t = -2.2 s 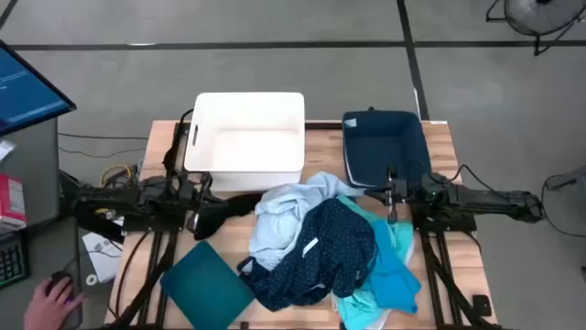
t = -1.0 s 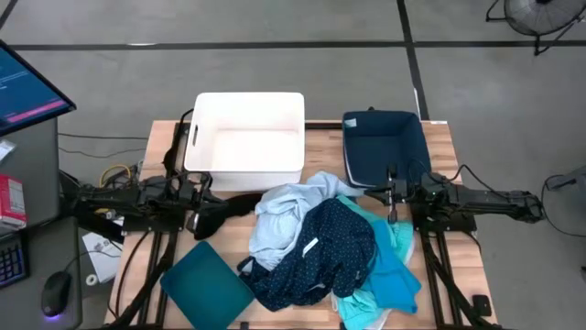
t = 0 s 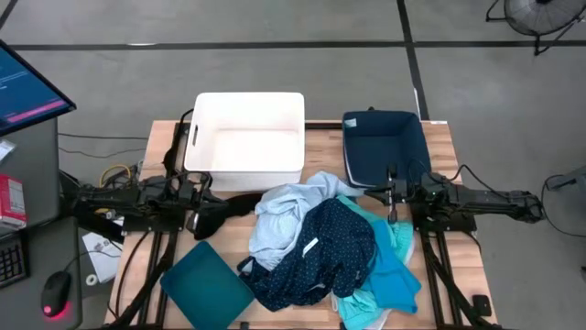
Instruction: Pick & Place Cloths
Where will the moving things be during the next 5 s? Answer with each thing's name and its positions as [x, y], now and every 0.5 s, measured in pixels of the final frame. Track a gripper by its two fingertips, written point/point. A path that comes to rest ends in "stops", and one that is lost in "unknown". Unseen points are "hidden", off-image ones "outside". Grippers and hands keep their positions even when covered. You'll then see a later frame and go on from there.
robot's left gripper: [228, 203]/[228, 203] [228, 203]/[228, 203] [228, 203]/[228, 203] [220, 190]/[220, 190] [196, 177]/[196, 177] [157, 159]/[157, 159] [249, 165]/[249, 165] [308, 195]/[303, 204] [328, 205]/[324, 222] [327, 211]/[325, 229] [330, 220]/[328, 237]

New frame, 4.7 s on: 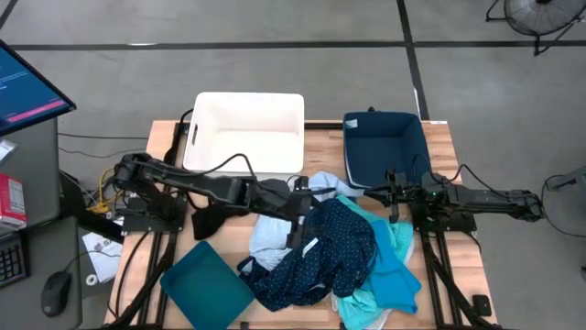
navy polka-dot shirt: [317, 259] [317, 259] [317, 259] [317, 258] [297, 230] [277, 202] [233, 158] [188, 113] [222, 100] [241, 111] [244, 131]
robot's left gripper: [327, 210]/[326, 228] [330, 230]/[328, 246] [328, 238]/[325, 252] [332, 231]/[332, 231] [321, 193]/[321, 193] [277, 134]/[277, 134] [182, 57]/[182, 57] outside outside outside [260, 65]/[260, 65]

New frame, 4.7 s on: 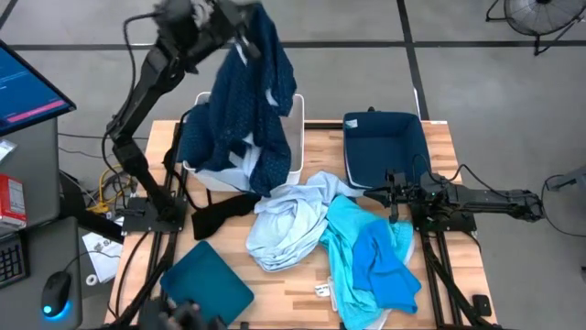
navy polka-dot shirt: [244, 117] [244, 140] [244, 154] [244, 155] [244, 155] [243, 151] [243, 145] [243, 140] [240, 138] [243, 148] [242, 148]
robot's left gripper: [259, 6]/[259, 6] [255, 98]/[255, 98] [249, 132]/[251, 137] [252, 124]/[257, 141] [267, 177]/[264, 198] [266, 179]/[263, 196] [263, 174]/[263, 175] [233, 91]/[233, 91] [243, 83]/[243, 83] [265, 136]/[266, 136] [257, 132]/[262, 141]

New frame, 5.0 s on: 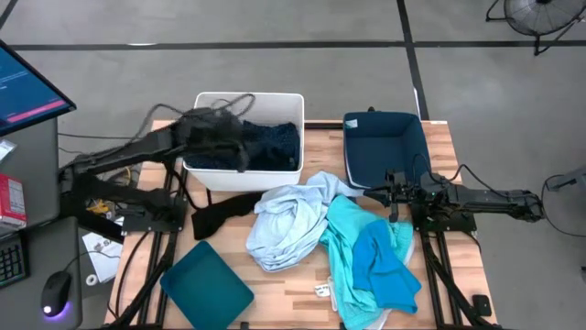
navy polka-dot shirt: [242, 148] [241, 148] [241, 148] [241, 148] [242, 148] [243, 148] [244, 148] [250, 148] [256, 148] stops
robot's left gripper: [257, 132]/[262, 141] [227, 119]/[239, 131] [230, 139]/[241, 147] [177, 124]/[192, 120] [176, 143]/[187, 134] [181, 156]/[191, 145] [189, 145]/[195, 135] [197, 117]/[197, 117] [233, 114]/[233, 114] [224, 123]/[214, 134] [220, 133]/[207, 146]
robot's right gripper: [363, 193]/[363, 192] [363, 192]/[363, 192] [363, 192]/[363, 192] [363, 192]/[363, 192] [363, 193]/[363, 192] [363, 193]/[363, 192] [363, 193]/[363, 192] [363, 193]/[363, 192] [364, 190]/[364, 190] [379, 176]/[378, 175] [423, 157]/[411, 146]

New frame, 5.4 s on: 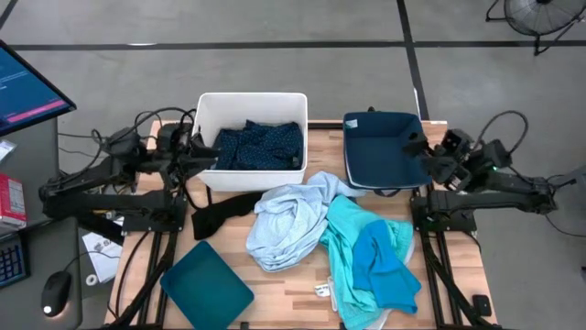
bright blue cloth: [385, 270] [385, 270] [385, 270] [385, 270] [385, 270] [385, 270] [385, 270] [385, 270] [374, 258] [367, 243] [368, 238]
robot's left gripper: [221, 153]/[216, 160] [205, 177]/[205, 177] [203, 182]/[203, 182] [210, 187]/[210, 187] [200, 170]/[200, 170] [213, 170]/[213, 170] [218, 173]/[218, 173] [217, 178]/[217, 178] [212, 175]/[212, 175] stops
robot's right gripper: [416, 159]/[400, 145] [376, 179]/[364, 164] [357, 231]/[350, 216] [365, 265]/[362, 250] [373, 271]/[375, 255] [372, 260]/[379, 244] [371, 249]/[379, 234] [373, 248]/[374, 247] [365, 240]/[365, 240] [370, 218]/[370, 218] [367, 225]/[371, 219]

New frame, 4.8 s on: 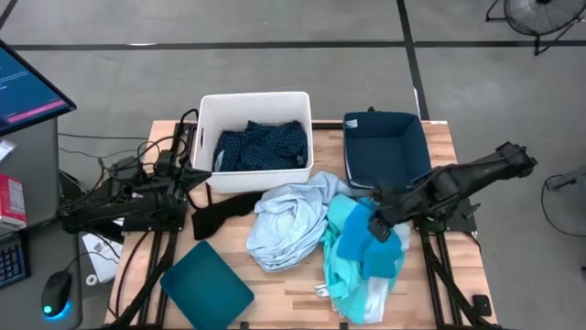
bright blue cloth: [369, 238] [366, 238] [362, 238] [362, 238] [363, 238] [354, 228] [372, 159] [371, 142] [367, 153] stops
robot's right gripper: [370, 220]/[372, 218] [363, 234]/[370, 220] [359, 242]/[365, 226] [363, 238]/[363, 221] [363, 234]/[363, 233] [352, 198]/[352, 197] [387, 118]/[387, 118] [394, 119]/[394, 119] [387, 144]/[387, 144] [388, 157]/[395, 155] [367, 156]/[383, 152]

